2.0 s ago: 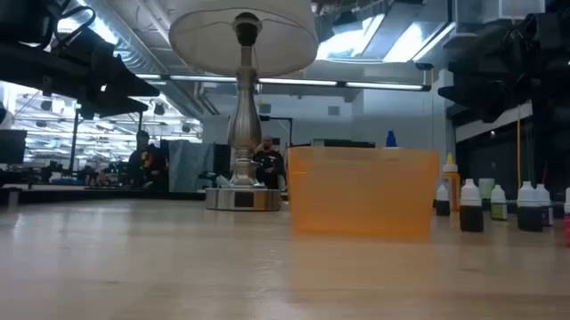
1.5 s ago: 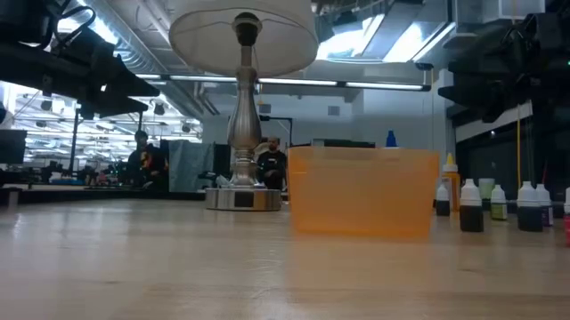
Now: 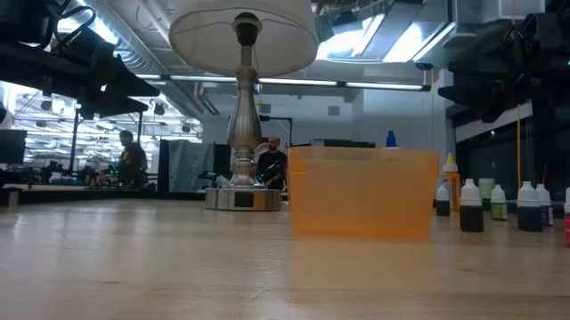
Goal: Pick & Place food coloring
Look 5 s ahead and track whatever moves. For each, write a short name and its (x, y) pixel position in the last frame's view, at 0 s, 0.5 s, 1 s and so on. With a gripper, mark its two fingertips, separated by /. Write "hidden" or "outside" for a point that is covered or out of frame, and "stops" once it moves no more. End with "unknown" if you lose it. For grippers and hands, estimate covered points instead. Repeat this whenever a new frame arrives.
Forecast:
robot's right gripper: (422, 44)/(419, 68) (422, 44)/(419, 68) (423, 35)/(419, 64) outside outside outside (372, 17)/(395, 27) (368, 62)/(377, 66) (377, 102)/(372, 105) (387, 139)/(379, 142) (383, 161)/(371, 160)

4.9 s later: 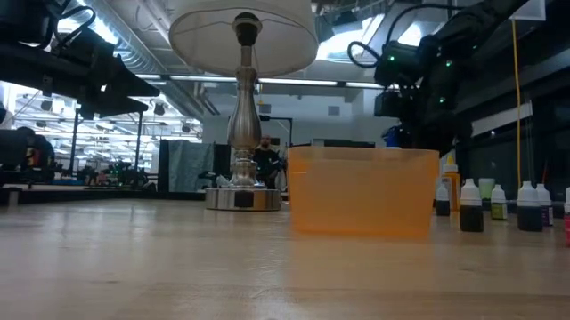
dark food coloring bottle with white cap: hidden hidden hidden hidden (435, 122) (458, 103) (445, 82) (375, 101) (333, 144) (317, 166) (311, 185)
robot's right gripper: (386, 156)/(374, 157) (384, 170)/(373, 169) (381, 170)/(376, 170) (393, 159)/(392, 159) (406, 110)/(405, 111) (423, 58)/(422, 63) (415, 46)/(412, 53) (316, 50)/(317, 55) (290, 102)/(291, 105) (276, 120)/(278, 122) (268, 141)/(270, 142)

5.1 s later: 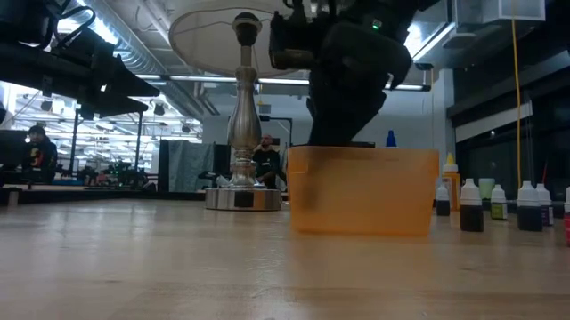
dark food coloring bottle with white cap: (310, 189) (311, 201) (313, 207) stops
robot's right gripper: (268, 142)/(270, 143) (268, 148)/(270, 150) (268, 147)/(271, 149) (275, 93)/(279, 98) (304, 35)/(316, 52) (385, 47)/(380, 61) (418, 107)/(422, 110) (416, 146)/(429, 146) (412, 164)/(425, 162) (414, 170)/(427, 168) (424, 174)/(431, 173)

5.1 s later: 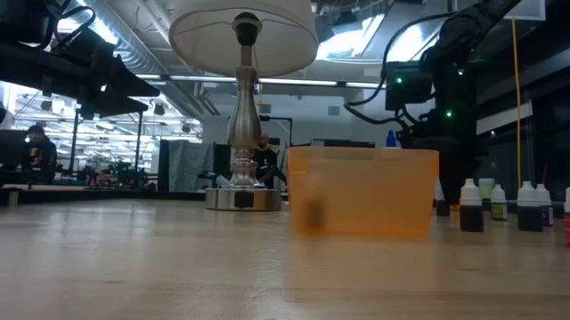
dark food coloring bottle with white cap: (443, 201) (441, 201) (440, 201) (439, 201) (443, 188) (456, 153) (459, 121) (417, 106) (361, 127) (349, 175) (340, 198)
robot's right gripper: (431, 177)/(437, 176) (426, 172)/(432, 171) (419, 171)/(427, 169) (415, 171)/(423, 170) (426, 168)/(429, 168) (432, 118)/(434, 119) (433, 83)/(432, 85) (375, 64)/(374, 68) (320, 85)/(320, 88) (306, 131)/(307, 132) (296, 151)/(298, 152)

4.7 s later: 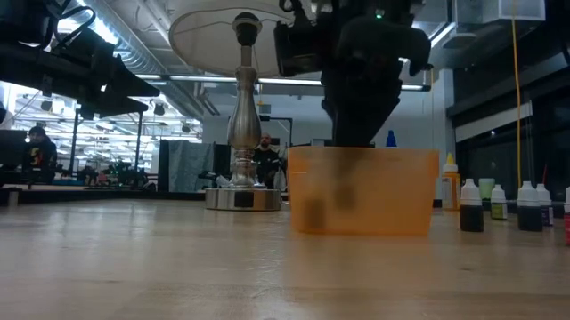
dark food coloring bottle with white cap: (346, 190) (336, 204) (335, 207) stops
robot's right gripper: (298, 141)/(300, 142) (290, 150)/(292, 151) (289, 158)/(292, 158) (289, 158)/(293, 159) (292, 131)/(297, 135) (323, 74)/(330, 85) (420, 75)/(426, 85) (445, 121)/(457, 121) (457, 152)/(473, 150) (468, 171)/(485, 170) (468, 170)/(476, 170)

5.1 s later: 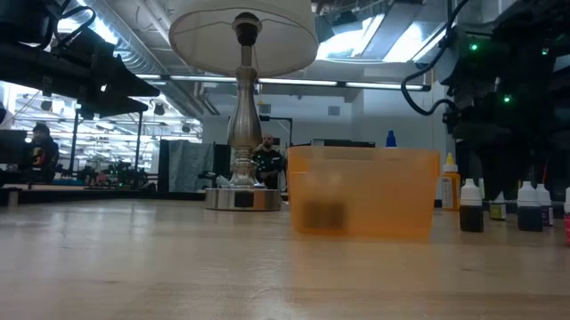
green-labelled food coloring bottle: (497, 204) (490, 184) (449, 137) (407, 116) (375, 138) (362, 164) (354, 186) (358, 196) (360, 210) stops
robot's right gripper: (468, 170)/(475, 170) (461, 149)/(465, 149) (423, 101)/(425, 102) (354, 66)/(356, 69) (328, 96)/(330, 99) (315, 123)/(318, 125) (308, 141)/(311, 141) (309, 146)/(313, 146) (313, 158)/(316, 158) (312, 158)/(317, 158) (310, 133)/(316, 136)

